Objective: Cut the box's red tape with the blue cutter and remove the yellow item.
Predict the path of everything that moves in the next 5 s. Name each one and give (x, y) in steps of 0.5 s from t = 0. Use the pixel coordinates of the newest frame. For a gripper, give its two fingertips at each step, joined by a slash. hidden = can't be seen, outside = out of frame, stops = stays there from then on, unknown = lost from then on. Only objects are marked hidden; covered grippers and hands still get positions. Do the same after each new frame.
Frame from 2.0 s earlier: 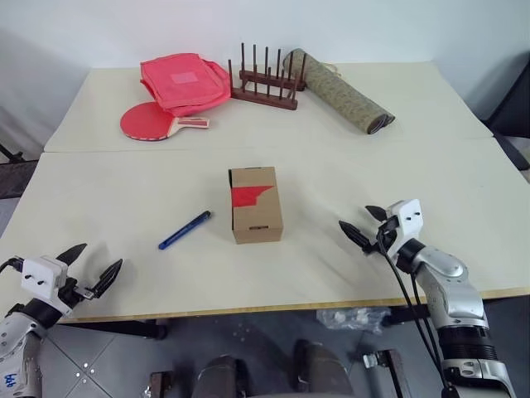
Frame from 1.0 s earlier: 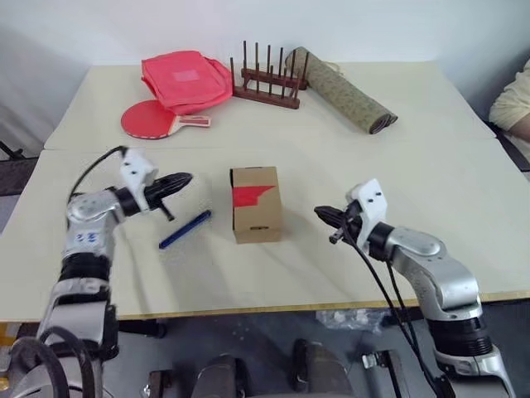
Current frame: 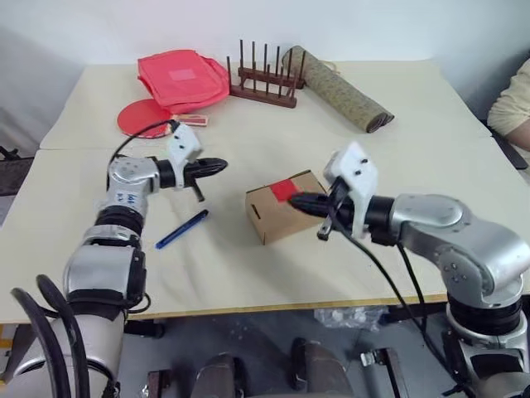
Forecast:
cardboard box with red tape: (287, 206) (287, 212) (287, 217) (289, 223) (301, 225) (328, 202) (313, 193) (307, 187) (299, 199) (294, 226) (293, 236)
blue cutter: (182, 230) (184, 229) (185, 229) (189, 226) (199, 221) (195, 224) stops
left gripper: (227, 163)/(228, 165) (235, 177)/(235, 180) (243, 192)/(243, 195) (253, 202)/(253, 206) (270, 194)/(270, 197) (287, 185)/(287, 188) (273, 186)/(273, 189) (268, 195)/(268, 199) (259, 195)/(259, 198) (258, 203)/(258, 206) (263, 201)/(263, 204)
right gripper: (289, 198)/(288, 201) (303, 205)/(303, 207) (317, 212)/(317, 214) (330, 221)/(330, 224) (340, 235)/(340, 237) (354, 231)/(354, 233) (348, 214)/(348, 217) (352, 194)/(352, 196) (343, 207)/(343, 210) (338, 229)/(338, 231) (344, 235)/(344, 238)

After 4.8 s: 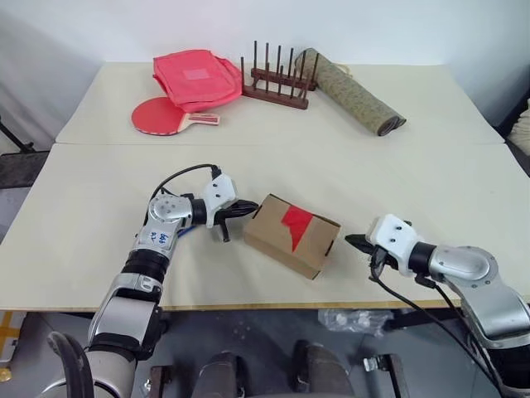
blue cutter: (192, 225) (192, 225) (192, 225) (190, 225) (190, 226) (191, 226) (191, 226) (191, 225) (187, 240) (189, 268) (195, 278)
left gripper: (258, 205)/(258, 207) (269, 196)/(269, 198) (273, 192)/(273, 195) (247, 174)/(248, 178) (216, 181)/(221, 192) (182, 205)/(193, 228) (174, 218)/(184, 239) (180, 223)/(184, 234) (176, 242)/(177, 248) (176, 269)/(176, 276) (183, 277)/(183, 285)
right gripper: (344, 237)/(344, 240) (342, 233)/(342, 235) (344, 226)/(344, 229) (363, 212)/(363, 215) (361, 199)/(357, 213) (344, 187)/(334, 221) (336, 182)/(323, 224) (336, 178)/(323, 221) (307, 176)/(297, 223) (245, 219)/(243, 245) (221, 255)/(223, 265)

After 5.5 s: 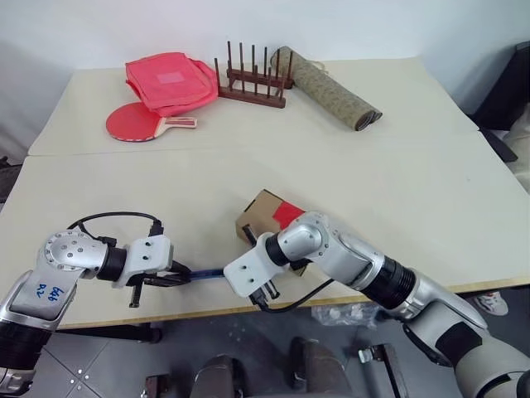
blue cutter: (201, 274) (201, 281) (202, 284) (203, 284) (200, 283) (200, 280) (198, 240) (211, 195) (227, 187) (231, 190) (235, 184)
left gripper: (191, 272)/(191, 280) (189, 279)/(189, 287) (188, 282)/(188, 291) (189, 281)/(189, 290) (186, 281)/(186, 290) (188, 278)/(188, 287) (186, 242)/(188, 249) (198, 200)/(203, 207) (216, 191)/(221, 199) (222, 193)/(227, 201) (215, 183)/(223, 198)
right gripper: (227, 269)/(229, 277) (222, 272)/(226, 279) (228, 277)/(230, 283) (221, 279)/(223, 285) (211, 279)/(212, 284) (202, 273)/(205, 279) (232, 218)/(231, 235) (239, 181)/(237, 194) (223, 187)/(223, 193) (226, 189)/(227, 194) (239, 178)/(241, 183)

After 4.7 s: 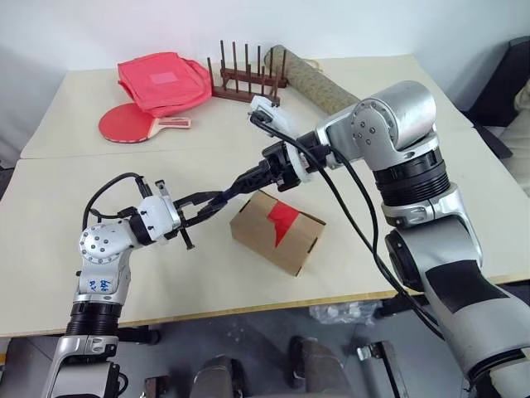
cardboard box with red tape: (277, 232) (277, 232) (279, 232) (282, 232) (286, 232) (288, 232) (288, 232) (290, 232) stops
blue cutter: (231, 191) (238, 179) (268, 170) (301, 164) (308, 171) (302, 187) (303, 187) (308, 191) (321, 195) (342, 189) (362, 184)
left gripper: (222, 193)/(227, 201) (210, 177)/(220, 195) (229, 182)/(239, 200) (266, 200)/(270, 209) (268, 215)/(269, 218) (267, 217)/(268, 221) (268, 218)/(269, 221) (269, 218)/(270, 221) (271, 218)/(272, 221) (273, 217)/(274, 220) (275, 216)/(276, 219)
right gripper: (231, 187)/(233, 192) (244, 172)/(246, 177) (275, 163)/(276, 168) (308, 159)/(307, 164) (312, 167)/(311, 172) (307, 183)/(306, 188) (308, 183)/(307, 189) (313, 187)/(312, 192) (327, 190)/(327, 195) (349, 184)/(348, 191) (371, 179)/(370, 186)

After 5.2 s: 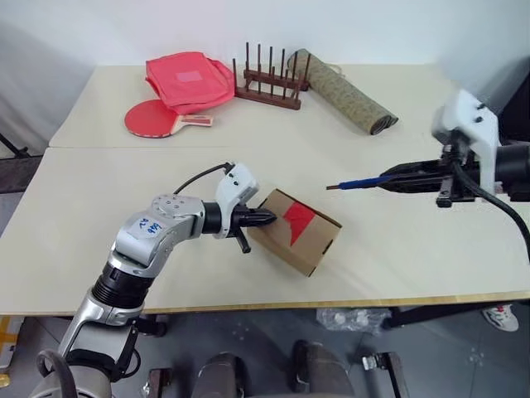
cardboard box with red tape: (294, 232) (293, 232) (291, 232) (288, 228) (282, 223) stops
blue cutter: (370, 182) (383, 197) (383, 216) (384, 227) (385, 227) (385, 227) (385, 227) (385, 227) (385, 227) (383, 227) (379, 226)
left gripper: (276, 216)/(277, 218) (265, 231)/(266, 234) (252, 251)/(253, 254) (249, 247)/(250, 250) (257, 217)/(257, 220) (256, 207)/(257, 210) (267, 198)/(268, 201) (277, 199)/(278, 202) (275, 202)/(276, 205) stops
right gripper: (379, 177)/(378, 184) (372, 179)/(369, 188) (348, 181)/(343, 191) (326, 195)/(321, 204) (311, 221)/(310, 224) (323, 194)/(318, 204) (332, 174)/(317, 194) (334, 184)/(317, 212) (344, 203)/(329, 228) (339, 206)/(323, 217) (306, 207)/(304, 210)

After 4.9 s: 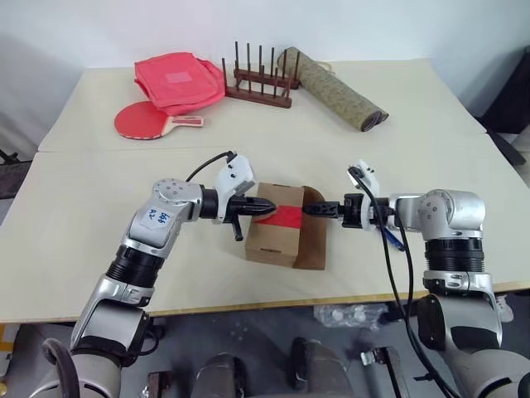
cardboard box with red tape: (280, 225) (279, 225) (296, 213) (306, 212) (301, 217) (301, 218) (294, 222) (302, 227) (311, 231) stops
yellow mango: hidden hidden hidden hidden hidden (292, 227) (274, 231) (296, 229) (317, 228) (311, 230) (311, 230)
left gripper: (275, 205)/(276, 208) (274, 205)/(275, 208) (274, 201)/(275, 204) (275, 198)/(276, 201) (276, 185)/(277, 188) (263, 198)/(264, 201) (234, 218)/(235, 221) (232, 214)/(233, 216) (229, 210)/(230, 212) (260, 140)/(261, 143) (314, 171)/(315, 173)
right gripper: (304, 206)/(302, 210) (312, 209)/(311, 212) (323, 183)/(323, 186) (320, 169)/(320, 171) (313, 171)/(313, 174) (320, 172)/(320, 174) (335, 183)/(335, 186) (342, 186)/(332, 191) (348, 189)/(328, 196) (348, 191)/(322, 201) (348, 201)/(325, 212)

